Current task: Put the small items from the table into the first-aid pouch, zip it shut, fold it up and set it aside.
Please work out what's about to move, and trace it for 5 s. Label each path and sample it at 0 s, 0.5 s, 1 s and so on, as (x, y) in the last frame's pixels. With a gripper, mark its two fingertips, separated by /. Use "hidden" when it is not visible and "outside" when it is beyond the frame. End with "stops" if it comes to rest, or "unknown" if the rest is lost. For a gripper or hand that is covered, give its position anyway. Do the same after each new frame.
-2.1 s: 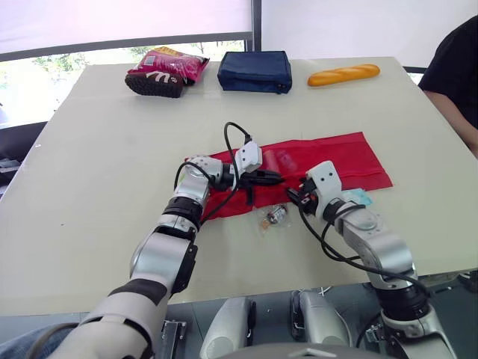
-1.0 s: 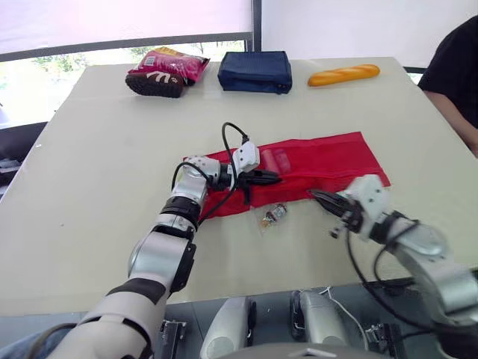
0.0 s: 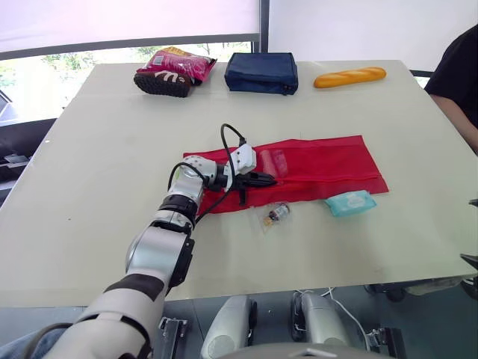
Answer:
red first-aid pouch: (285, 174) (287, 173) (288, 172) (290, 172) (293, 173) (296, 175) (297, 179) (301, 177) (296, 181) (288, 183) (279, 184)
small bottle in clear bag: (275, 215) (275, 215) (275, 215) (278, 219) (286, 204) (298, 175) hidden hidden hidden hidden hidden
green ring zipper pull: hidden (196, 171) (196, 171) (196, 172) hidden hidden (215, 193) (220, 197) (215, 197) (212, 208) (200, 209)
left gripper: (276, 179)/(277, 182) (278, 178)/(280, 181) (281, 177)/(282, 180) (283, 176)/(284, 180) (287, 177)/(288, 180) (292, 178)/(293, 181) (296, 179)/(298, 182) (297, 178)/(300, 182) (293, 179)/(295, 183) (291, 184)/(292, 187) (285, 178)/(285, 188)
right gripper: (459, 255)/(468, 202) (358, 245)/(363, 201) (290, 226)/(288, 189) (286, 227)/(286, 205) (290, 211)/(292, 199) (299, 183)/(303, 178) (300, 174)/(306, 171) (300, 178)/(310, 174) (307, 186)/(316, 182) (309, 186)/(316, 183) (323, 193)/(332, 184)

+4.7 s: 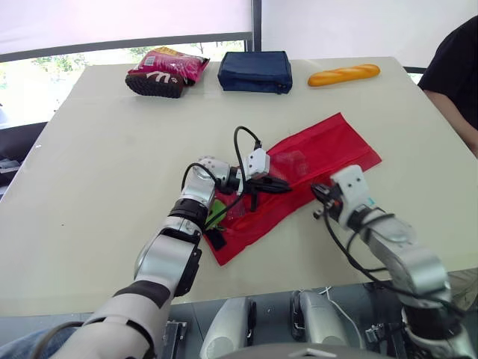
red first-aid pouch: (285, 184) (274, 185) (263, 185) (252, 186) (251, 187) (251, 187) (243, 188) (229, 191) (224, 193) (225, 193) (228, 192)
light blue wipes pack: (353, 205) (353, 207) (353, 208) (353, 210) (353, 210) (353, 210) (353, 215) (353, 222) (354, 222) (354, 221) (349, 224)
green ring zipper pull: (211, 213) (193, 205) (176, 198) (158, 190) (157, 190) (156, 190) (148, 189) (135, 183) stops
left gripper: (290, 185)/(291, 189) (281, 173)/(281, 187) (273, 161)/(270, 184) (264, 149)/(260, 182) (291, 164)/(290, 188) (311, 177)/(313, 191) (303, 189)/(305, 192) (288, 201)/(289, 204) (284, 203)/(285, 207) (287, 201)/(288, 204) (292, 198)/(294, 201)
right gripper: (310, 186)/(315, 184) (332, 198)/(344, 184) (354, 210)/(372, 185) (376, 222)/(400, 185) (373, 224)/(398, 188) (372, 225)/(399, 191) (377, 230)/(404, 197) (380, 239)/(405, 206) (377, 242)/(401, 215) (356, 234)/(381, 221) (341, 233)/(363, 228)

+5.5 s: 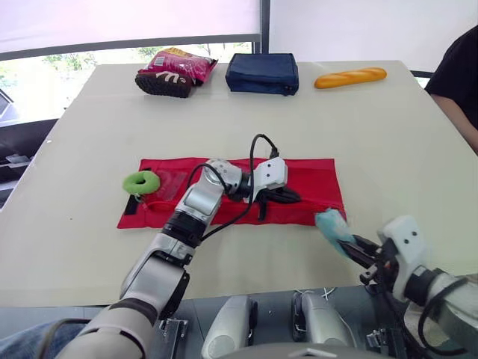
red first-aid pouch: (235, 193) (255, 199) (266, 205) (271, 205) (273, 205) (272, 204) (303, 210) (341, 218) (358, 222) stops
light blue wipes pack: (335, 233) (332, 216) (341, 201) (344, 198) (345, 196) (345, 195) (375, 199) (412, 204) (430, 206) stops
green ring zipper pull: (141, 182) (161, 185) (172, 190) (176, 193) (176, 194) (177, 195) (205, 202) (240, 209) (258, 213) stops
left gripper: (300, 197)/(302, 200) (324, 204)/(325, 207) (338, 210)/(339, 213) (340, 203)/(342, 206) (343, 203)/(344, 206) (343, 205)/(344, 208) (314, 196)/(314, 215) (277, 185)/(277, 222) (251, 189)/(257, 224) (244, 185)/(261, 212) (248, 195)/(264, 220)
right gripper: (337, 241)/(350, 235) (333, 228)/(344, 223) (338, 222)/(352, 216) (353, 237)/(377, 227) (365, 241)/(391, 244) (369, 225)/(378, 226) (405, 229)/(409, 228) (448, 238)/(452, 236) (462, 239)/(466, 236) (401, 221)/(425, 186) (386, 220)/(407, 183)

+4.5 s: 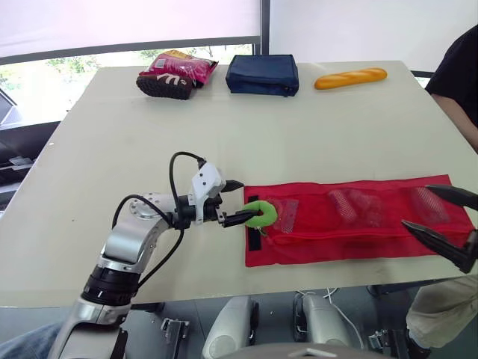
red first-aid pouch: (356, 222) (357, 223) (357, 224) (358, 224) (358, 224) (357, 218) (357, 216) (357, 213) (356, 210) (348, 207) (336, 204)
light blue wipes pack: (429, 206) (430, 207) (431, 208) (432, 209) (432, 209) (431, 206) (430, 206) (429, 205) (428, 204) (420, 202) (409, 200)
green ring zipper pull: (258, 213) (261, 213) (263, 214) (265, 214) (266, 213) (264, 204) (264, 200) (266, 199) (290, 202) (353, 211) (432, 223)
left gripper: (244, 185)/(261, 212) (248, 195)/(264, 220) (252, 206)/(268, 228) (258, 218)/(271, 235) (268, 233)/(272, 238) (264, 224)/(266, 226) (264, 219)/(266, 221) (264, 217)/(266, 219) (261, 214)/(264, 217) (252, 211)/(254, 214) (238, 208)/(241, 211)
right gripper: (401, 221)/(425, 186) (386, 220)/(407, 183) (370, 220)/(389, 179) (357, 220)/(375, 176) (355, 218)/(374, 175) (347, 215)/(366, 172) (295, 205)/(314, 172) (266, 199)/(277, 185) (291, 203)/(296, 199) (357, 215)/(360, 210) (435, 229)/(438, 224)

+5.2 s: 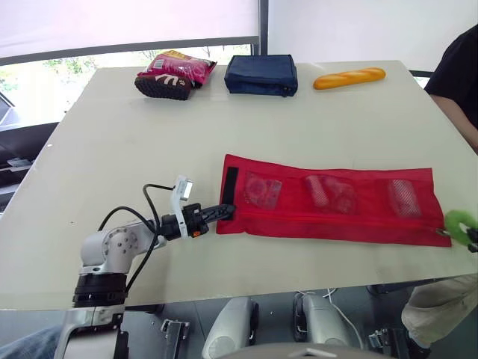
red first-aid pouch: (332, 203) (311, 196) (292, 191) (282, 191) (281, 191) (275, 190) (268, 189) (278, 189) (285, 189) (277, 191) (276, 191)
light blue wipes pack: (404, 199) (382, 191) (363, 184) (353, 182) (351, 182) (345, 181) (336, 179) hidden hidden hidden hidden
green ring zipper pull: (463, 227) (446, 226) (430, 224) (422, 222) (419, 217) (409, 210) (391, 205) (369, 177) (341, 162) (300, 188) (297, 190)
left gripper: (233, 207)/(235, 209) (214, 204)/(217, 206) (195, 200)/(198, 202) (179, 184)/(188, 193) (203, 143)/(210, 176) (251, 148)/(247, 195) (250, 155)/(244, 204) (248, 151)/(244, 199) (246, 149)/(244, 196) (242, 151)/(242, 198) (241, 152)/(241, 199)
right gripper: (467, 234)/(469, 230) (450, 226)/(452, 222) (426, 221)/(434, 217) (383, 224)/(412, 223) (369, 222)/(398, 222) (366, 212)/(384, 214) (365, 209)/(370, 208) (351, 187)/(355, 185) (330, 182)/(336, 174) (301, 219)/(317, 197) (342, 182)/(358, 171)

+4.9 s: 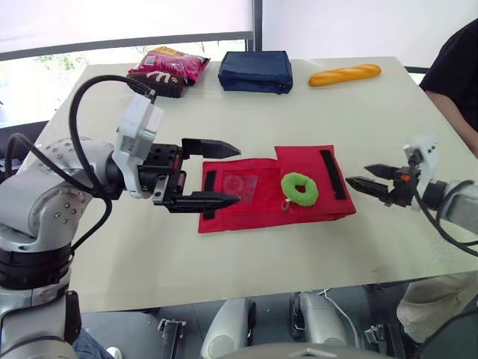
red first-aid pouch: (277, 191) (272, 190) (282, 192) (290, 194) (290, 194) (291, 195) (295, 196) (280, 192) (264, 187) (255, 182) (266, 179)
green ring zipper pull: (300, 188) (285, 197) (296, 199) (305, 201) (305, 201) (306, 201) (311, 202) (298, 200) (282, 197) (271, 194) (274, 197)
left gripper: (241, 153)/(241, 199) (241, 152)/(241, 198) (245, 151)/(245, 198) (242, 153)/(244, 196) (215, 165)/(229, 191) (202, 190)/(222, 199) (232, 194)/(241, 198) (220, 189)/(225, 191) (204, 179)/(207, 182) (204, 166)/(206, 169) (245, 155)/(247, 158)
right gripper: (345, 179)/(364, 167) (329, 193)/(334, 190) (346, 195)/(357, 189) (358, 194)/(373, 182) (346, 187)/(361, 154) (327, 182)/(339, 142) (323, 190)/(336, 149) (317, 191)/(331, 151) (307, 184)/(316, 158) (292, 174)/(294, 171) (286, 181)/(289, 178)

